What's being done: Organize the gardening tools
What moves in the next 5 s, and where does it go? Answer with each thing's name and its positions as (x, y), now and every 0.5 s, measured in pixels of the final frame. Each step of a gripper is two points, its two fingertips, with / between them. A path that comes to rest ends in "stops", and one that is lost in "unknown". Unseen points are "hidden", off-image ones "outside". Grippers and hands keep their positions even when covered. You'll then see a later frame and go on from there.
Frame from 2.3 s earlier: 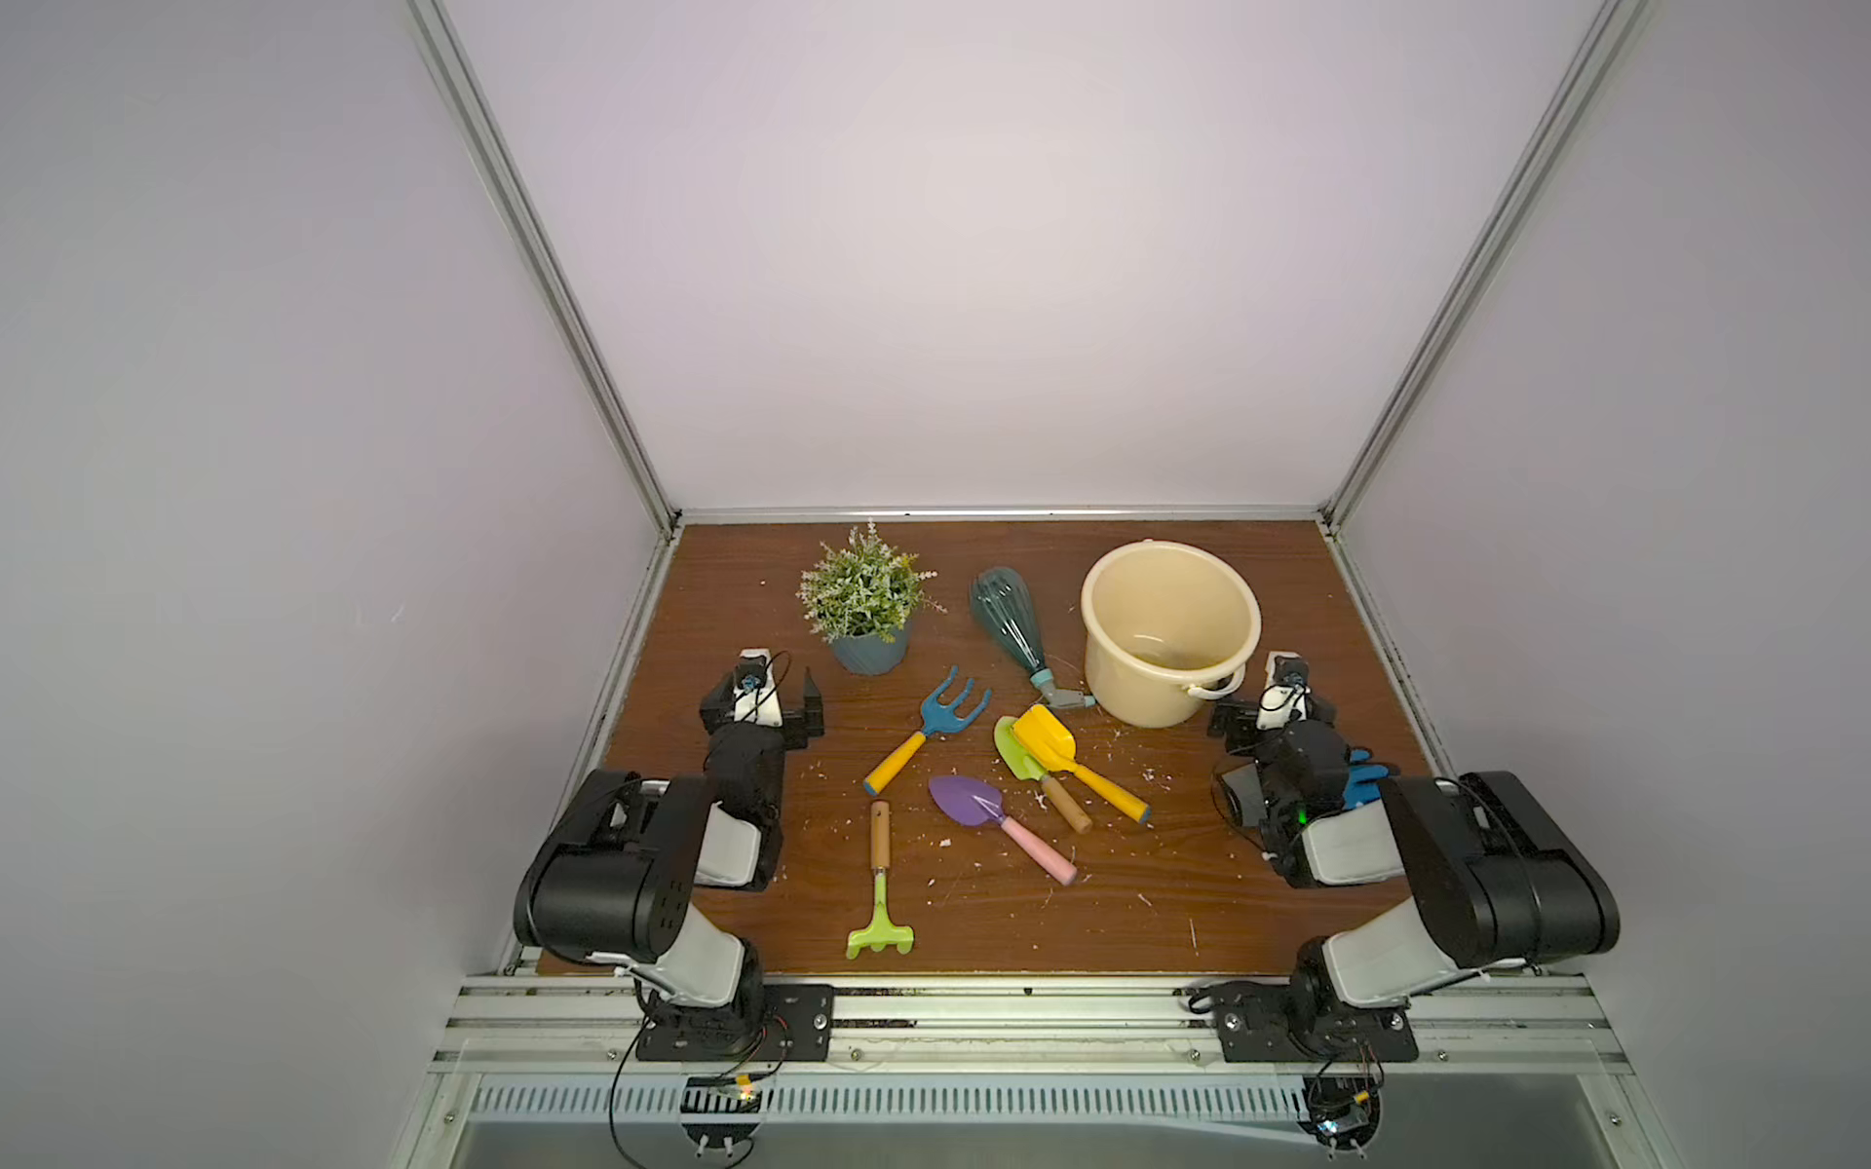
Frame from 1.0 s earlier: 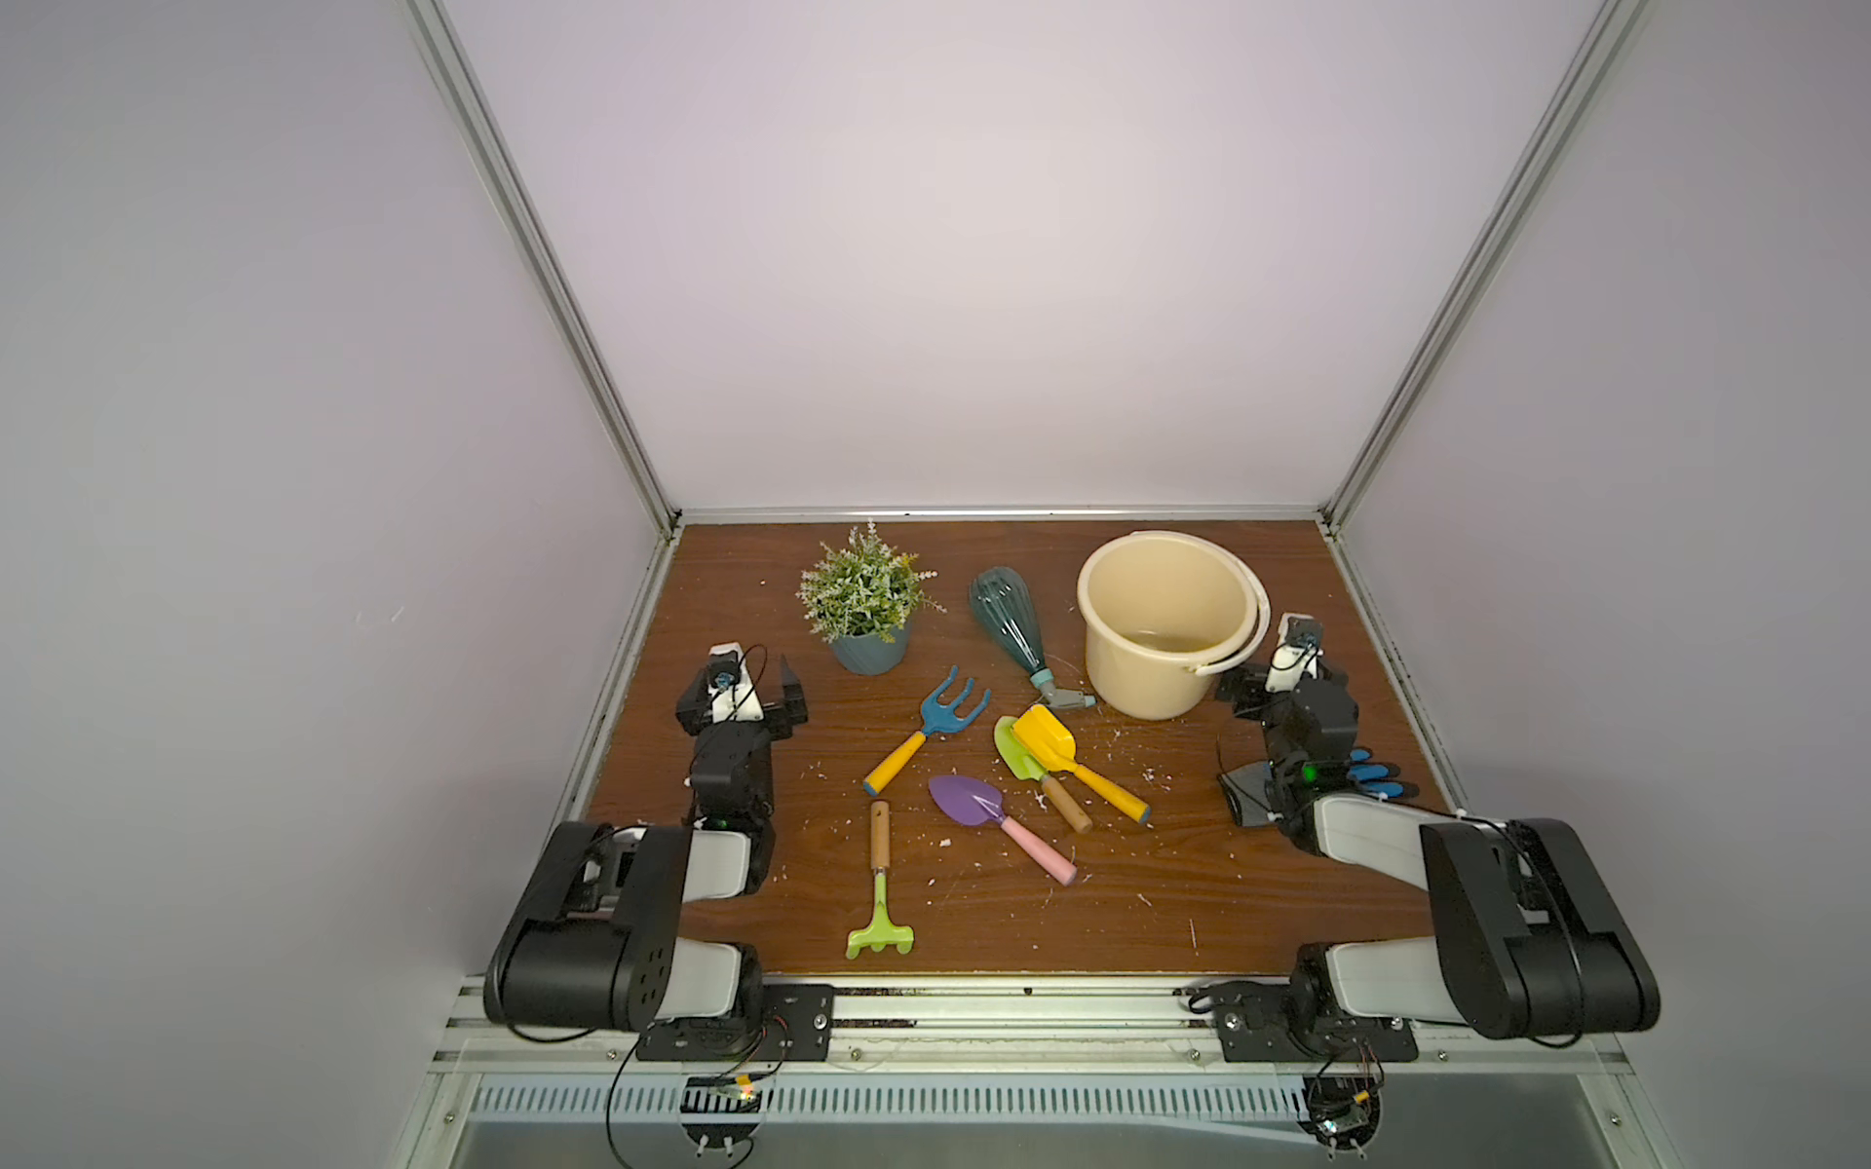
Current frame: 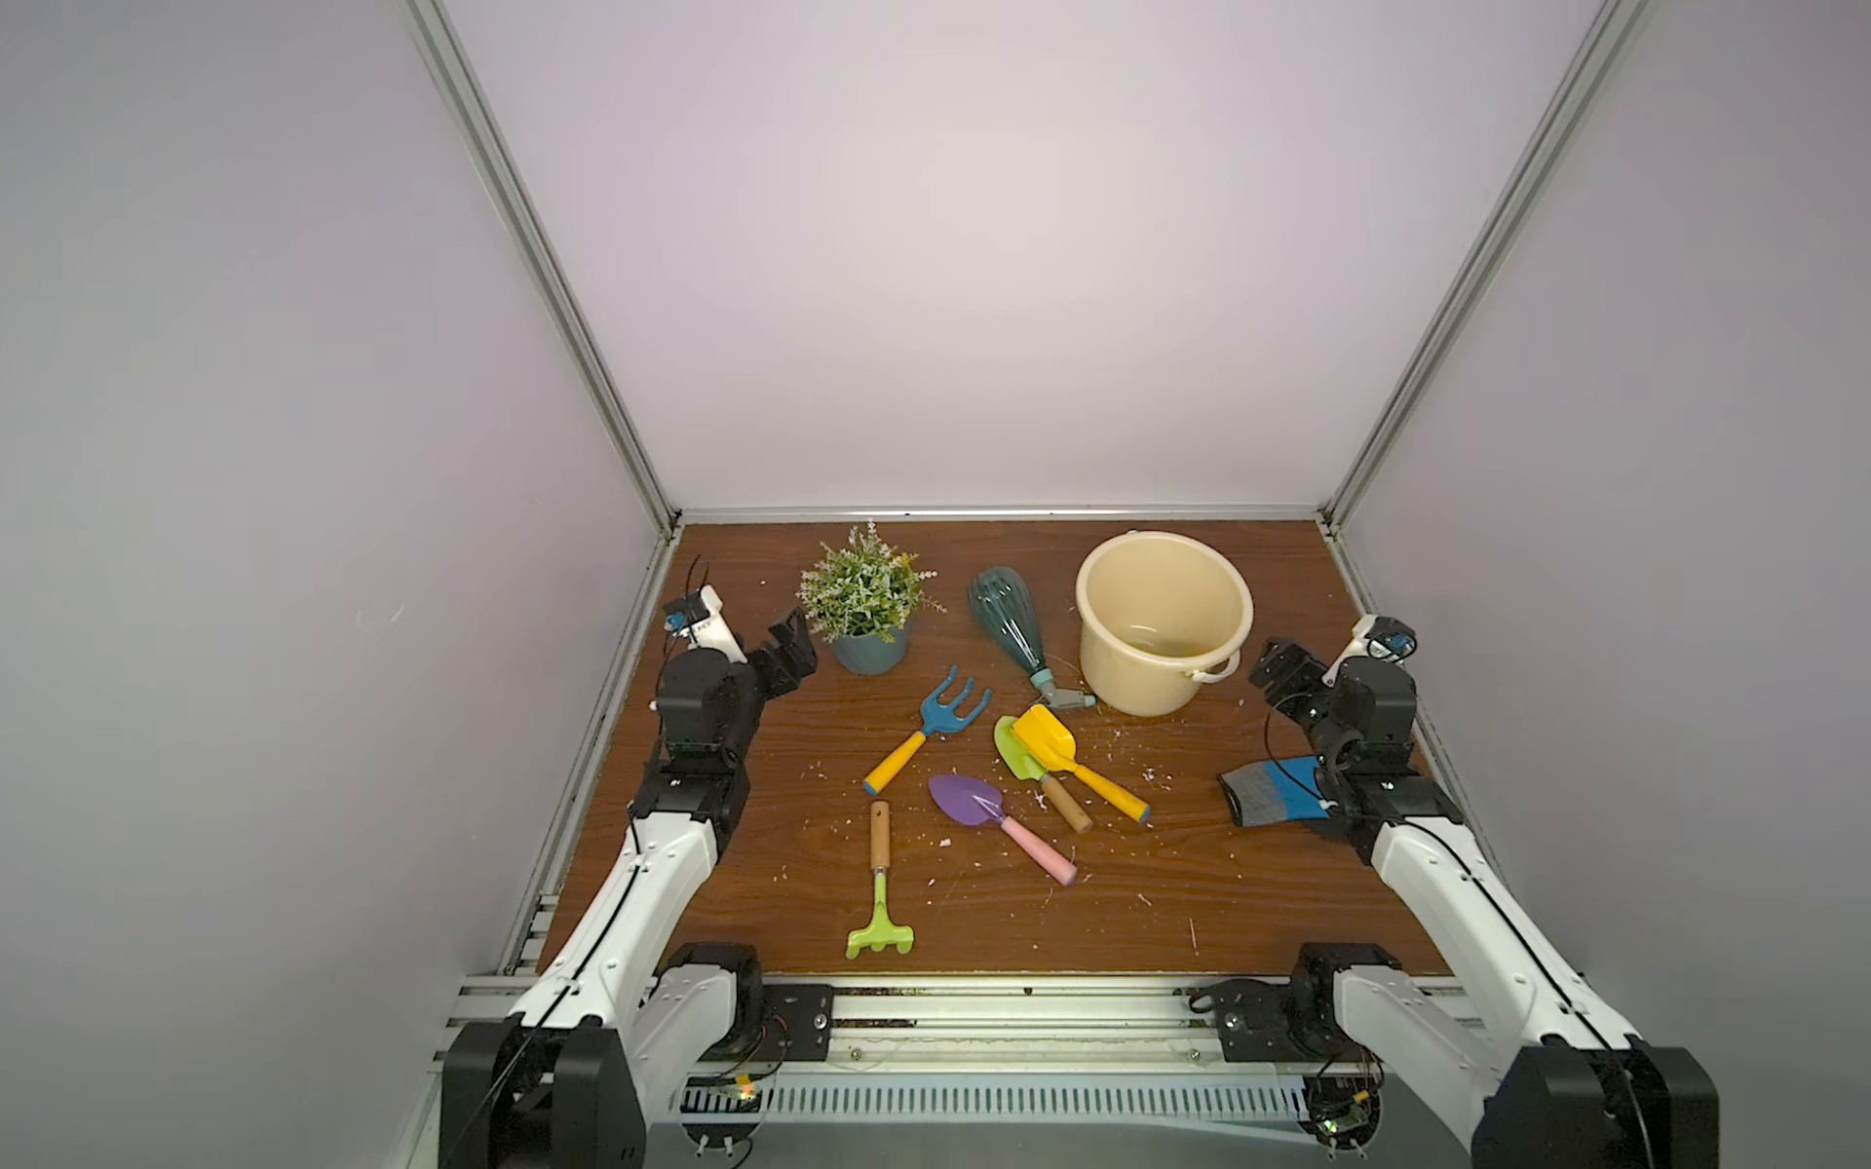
robot's left gripper: (743, 635)/(802, 612) (840, 614)/(896, 611) (871, 629)/(928, 632) (875, 638)/(932, 641) (876, 641)/(933, 643) (874, 639)/(930, 639) (873, 639)/(931, 639) (890, 651)/(947, 654) stops
robot's right gripper: (1267, 639)/(1324, 675) (1197, 602)/(1246, 611) (1079, 660)/(1120, 649) (1216, 591)/(1267, 604) (1223, 607)/(1248, 622) (1197, 602)/(1215, 614) (1196, 596)/(1229, 615) (1133, 662)/(1168, 658) (1080, 763)/(1110, 749) (1070, 776)/(1092, 761) (1072, 775)/(1081, 769)

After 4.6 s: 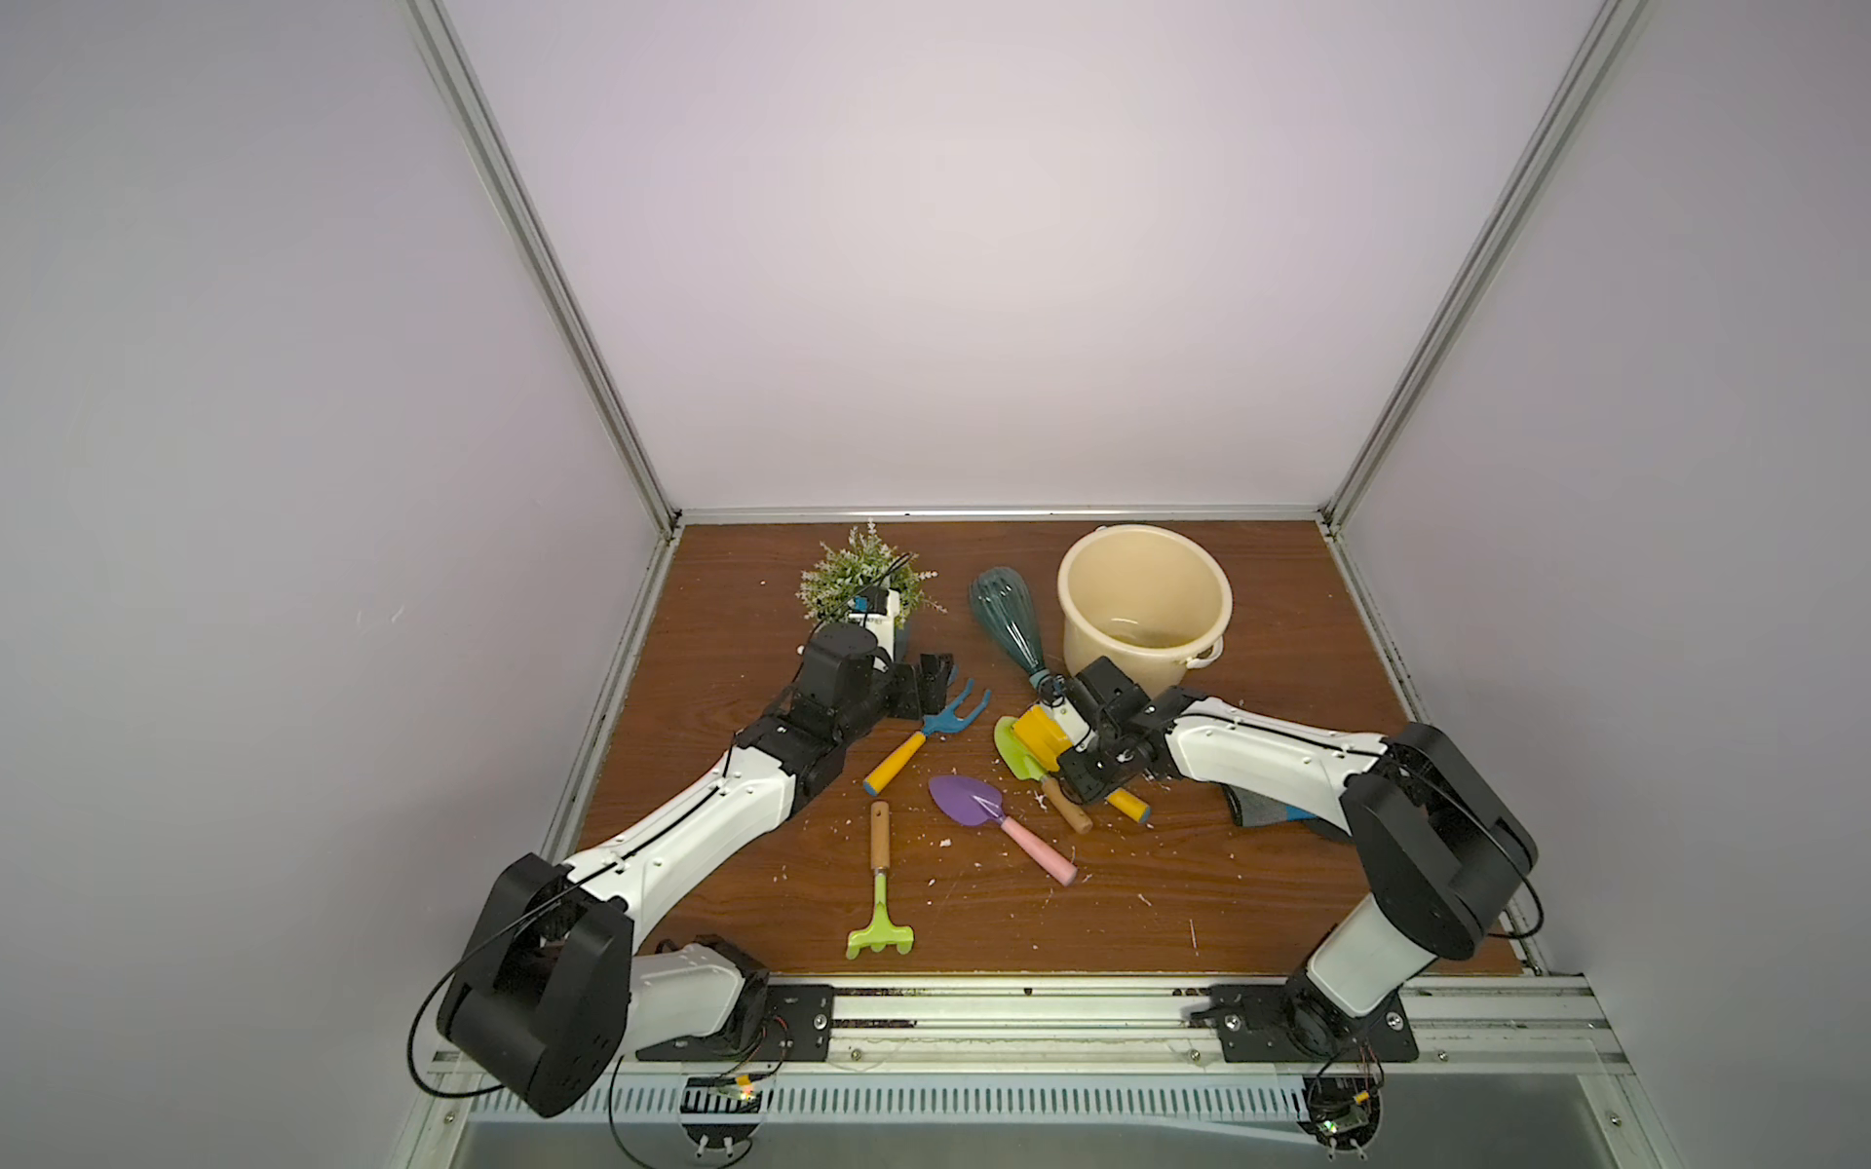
yellow scoop: (1076, 760) (1073, 766) (1088, 683) (1112, 540) (1133, 556) (1133, 595) stops
robot's left gripper: (898, 656)/(953, 660) (896, 658)/(951, 662) (889, 644)/(946, 647) (898, 637)/(954, 639) (896, 648)/(952, 650) (899, 651)/(954, 653) (902, 654)/(956, 657) (896, 670)/(948, 673) (888, 693)/(940, 694) (902, 709)/(953, 713) (902, 715)/(953, 718)
robot's right gripper: (1069, 780)/(1091, 764) (1072, 775)/(1081, 768) (1060, 706)/(1070, 699) (1080, 538)/(1093, 534) (1128, 571)/(1140, 570) (1122, 571)/(1147, 570) (1128, 547)/(1158, 546) (1054, 611)/(1082, 599) (1029, 747)/(1053, 731) (1029, 780)/(1052, 765) (1034, 798)/(1056, 783)

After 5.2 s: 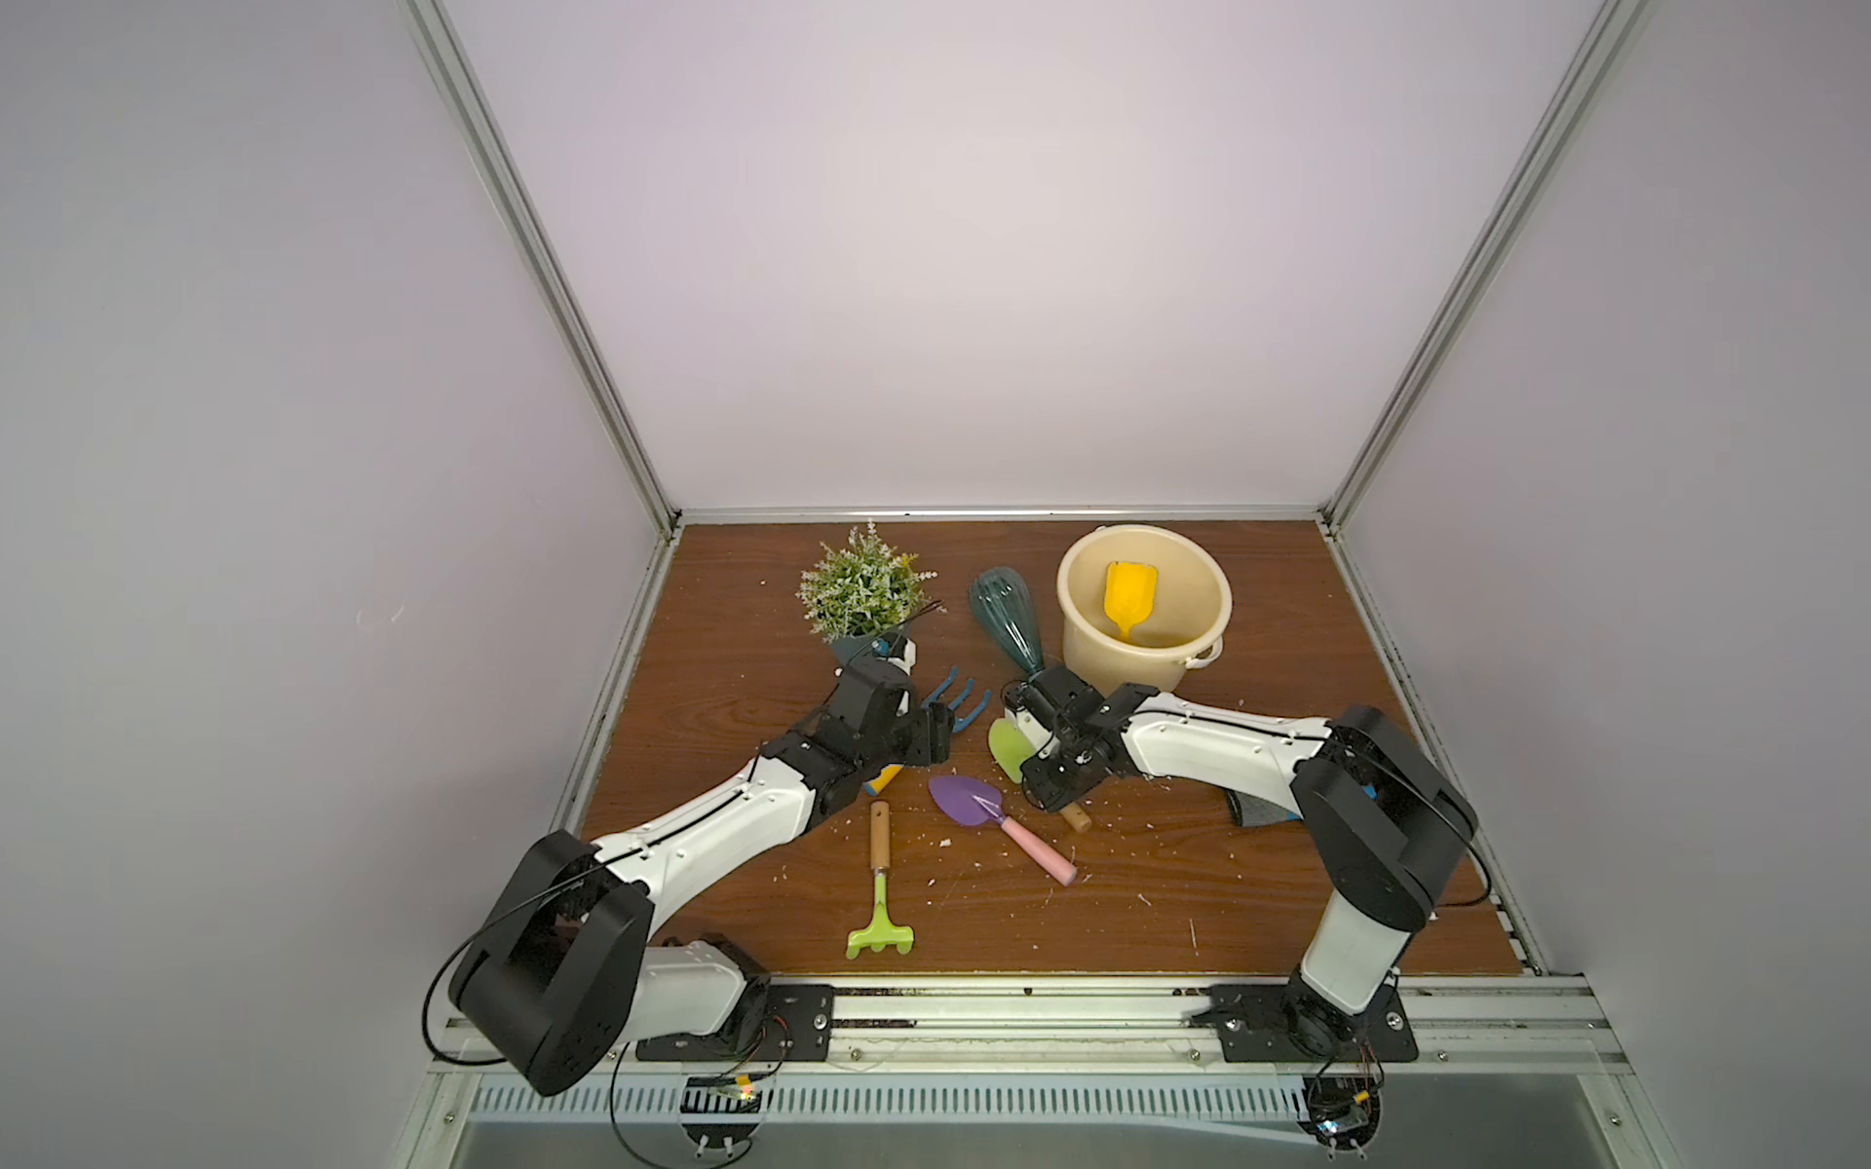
green trowel with wooden handle: (1035, 769) (1038, 751) (1062, 615) (1107, 532) (1126, 557) (1128, 590) (1131, 614) stops
robot's left gripper: (902, 715)/(953, 718) (893, 709)/(945, 711) (902, 691)/(954, 695) (909, 689)/(961, 693) (912, 687)/(964, 691) (913, 686)/(965, 689) (913, 688)/(965, 692) (904, 692)/(957, 696) (888, 711)/(937, 713) (885, 726)/(933, 729) (871, 749)/(920, 752)
robot's right gripper: (1037, 792)/(1050, 782) (1042, 772)/(1055, 763) (1058, 630)/(1073, 623) (1099, 537)/(1115, 534) (1117, 571)/(1132, 569) (1107, 569)/(1129, 566) (1106, 572)/(1131, 569) (1103, 561)/(1129, 557) (1044, 655)/(1069, 643) (1015, 768)/(1036, 751) (996, 825)/(1015, 805)

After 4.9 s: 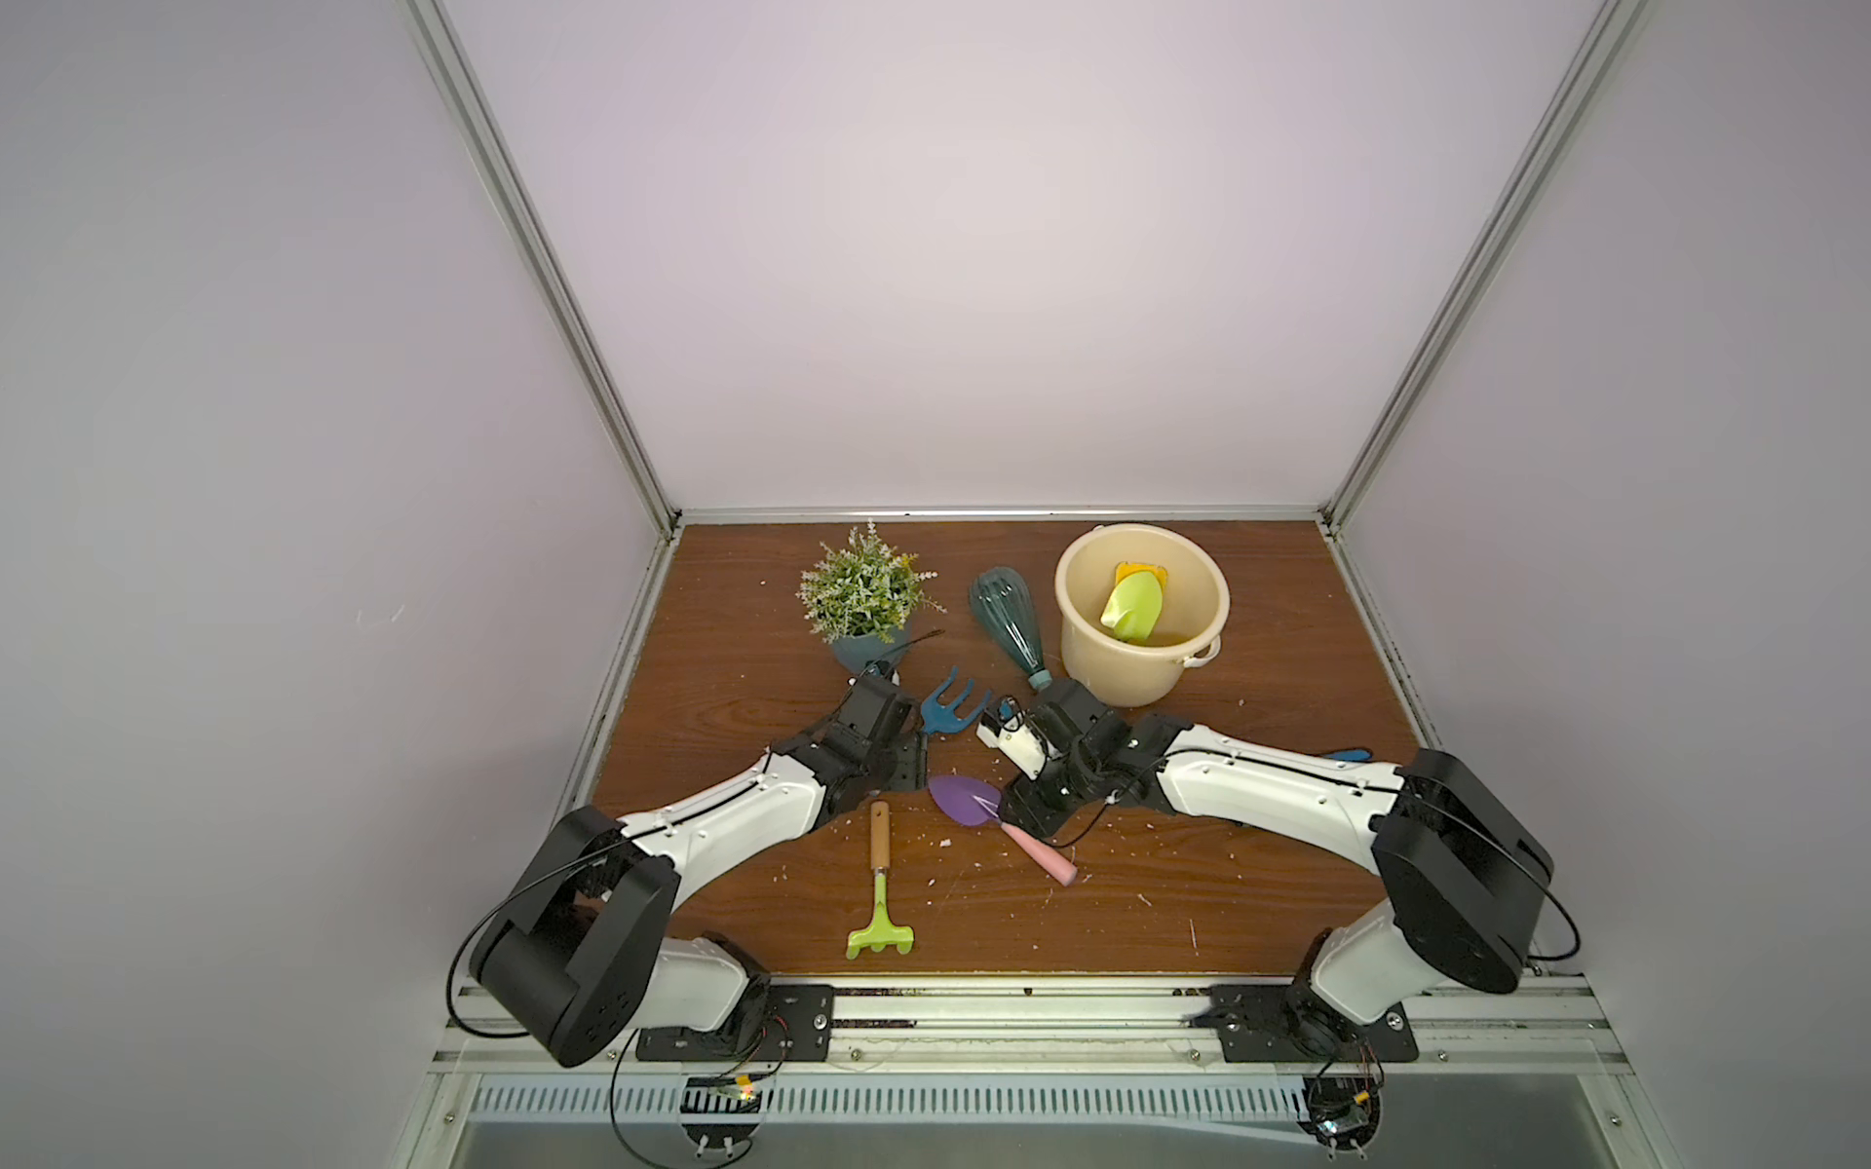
blue fork with yellow handle: (930, 731) (930, 731) (928, 730) (924, 728) (953, 681) (1000, 628) (1026, 634) (1051, 590) (1102, 542) (1123, 576) (1128, 599)
robot's left gripper: (872, 750)/(920, 752) (880, 747)/(924, 752) (889, 746)/(915, 751) (905, 743)/(920, 747) (943, 704)/(957, 708) (990, 661)/(1003, 667) (1017, 664)/(1030, 670) (998, 654)/(1032, 669) (967, 648)/(1011, 662) (940, 672)/(985, 681) (914, 690)/(959, 695)
robot's right gripper: (998, 815)/(1017, 795) (997, 826)/(1016, 806) (1009, 795)/(1030, 777) (1030, 763)/(1054, 749) (1033, 719)/(1060, 710) (1012, 652)/(1032, 648) (1002, 616)/(1017, 614) (1023, 598)/(1027, 598) (1117, 472)/(1123, 472) (1110, 556)/(1116, 555) (1103, 549)/(1129, 548)

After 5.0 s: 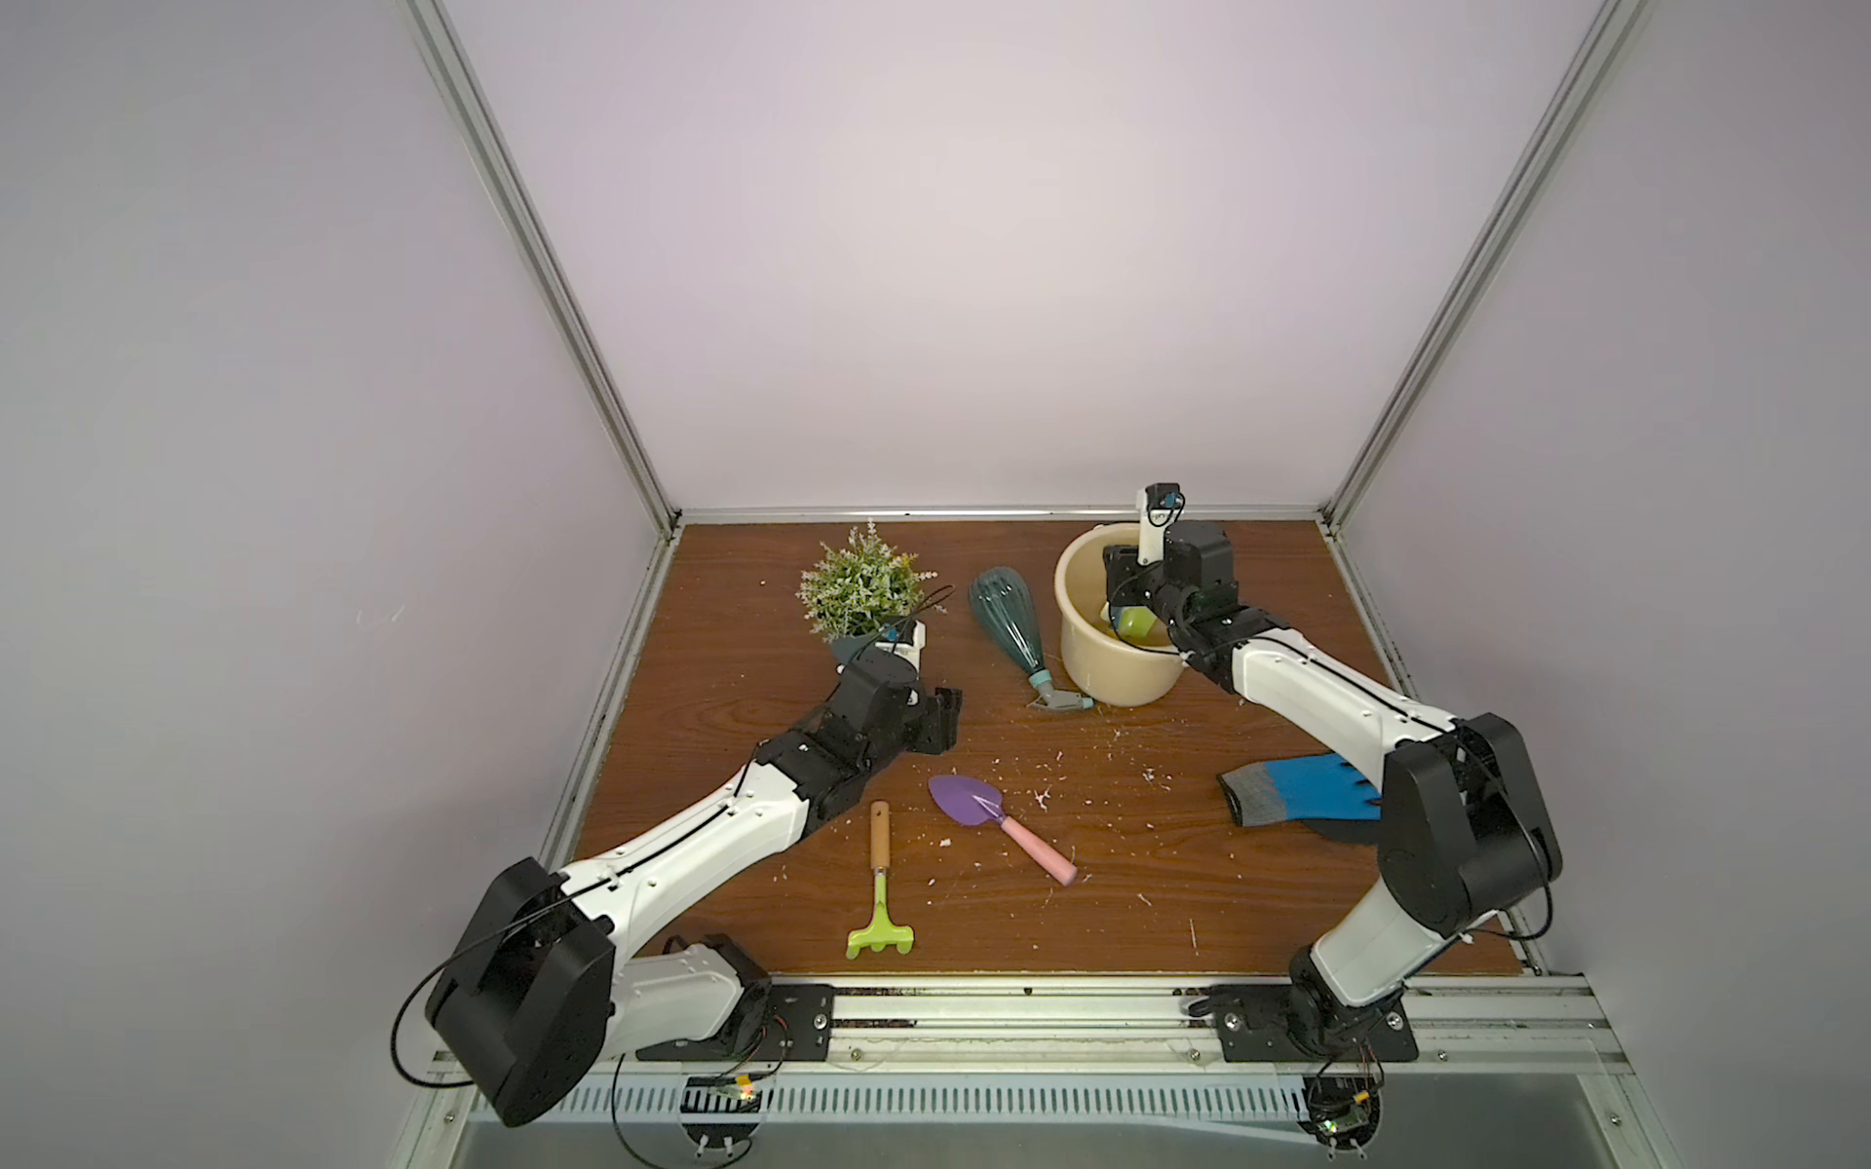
purple trowel with pink handle: (997, 821) (997, 821) (997, 821) (997, 821) (999, 813) (1012, 774) (1045, 700) (1083, 618) (1115, 556) (1124, 566) (1144, 599)
robot's left gripper: (914, 690)/(959, 695) (914, 689)/(967, 693) (901, 688)/(960, 689) (872, 711)/(931, 707) (857, 719)/(916, 714) (853, 718)/(912, 712) (863, 705)/(921, 698) (864, 700)/(922, 694) (864, 701)/(922, 695) (863, 705)/(921, 699) (856, 723)/(908, 718)
robot's right gripper: (1103, 549)/(1129, 548) (1092, 543)/(1122, 537) (1035, 718)/(1060, 701) (1005, 814)/(1027, 791) (992, 830)/(1007, 813) (1004, 792)/(1012, 784) (1051, 596)/(1062, 591) (1097, 504)/(1109, 502) (1108, 560)/(1118, 559) (1103, 554)/(1129, 551) (1120, 528)/(1148, 526)

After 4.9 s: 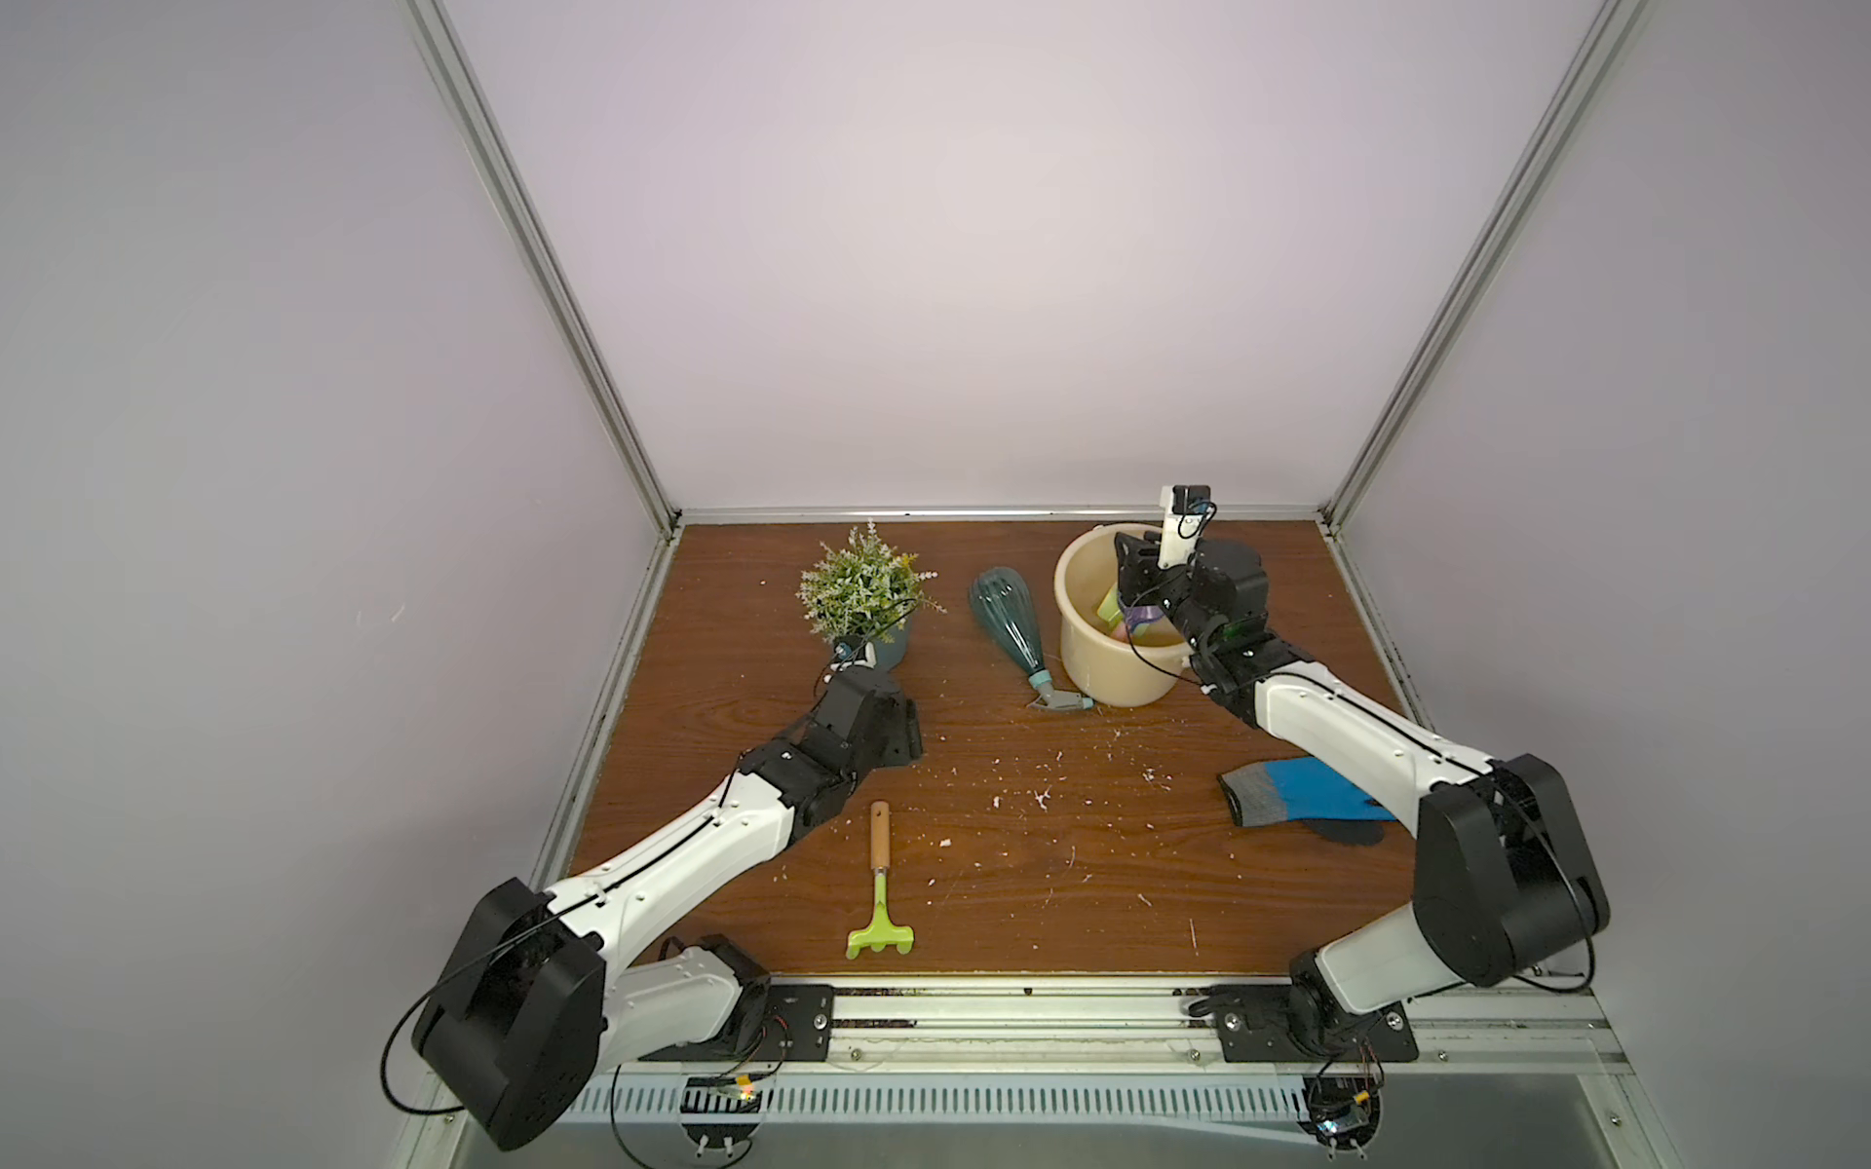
green rake with wooden handle: (880, 883) (880, 883) (880, 883) (912, 863) (966, 766) (1012, 691) (1035, 690) (1042, 657) (1059, 613) (1080, 597) (1086, 606)
robot's left gripper: (859, 717)/(911, 712) (854, 762)/(899, 756) (870, 829)/(914, 823) (903, 812)/(919, 810) (981, 690)/(996, 688) (1011, 628)/(1025, 625) (1034, 626)/(1046, 624) (1019, 620)/(1054, 617) (987, 636)/(1027, 635) (1014, 624)/(1047, 621) (1037, 606)/(1039, 606)
robot's right gripper: (1115, 536)/(1143, 533) (1109, 556)/(1137, 551) (1100, 628)/(1126, 622) (1100, 629)/(1125, 623) (1083, 646)/(1106, 638) (1036, 687)/(1054, 677) (1019, 676)/(1031, 668) (1021, 667)/(1028, 664) (1055, 582)/(1063, 579) (1071, 575)/(1078, 570) (1078, 577)/(1087, 571)

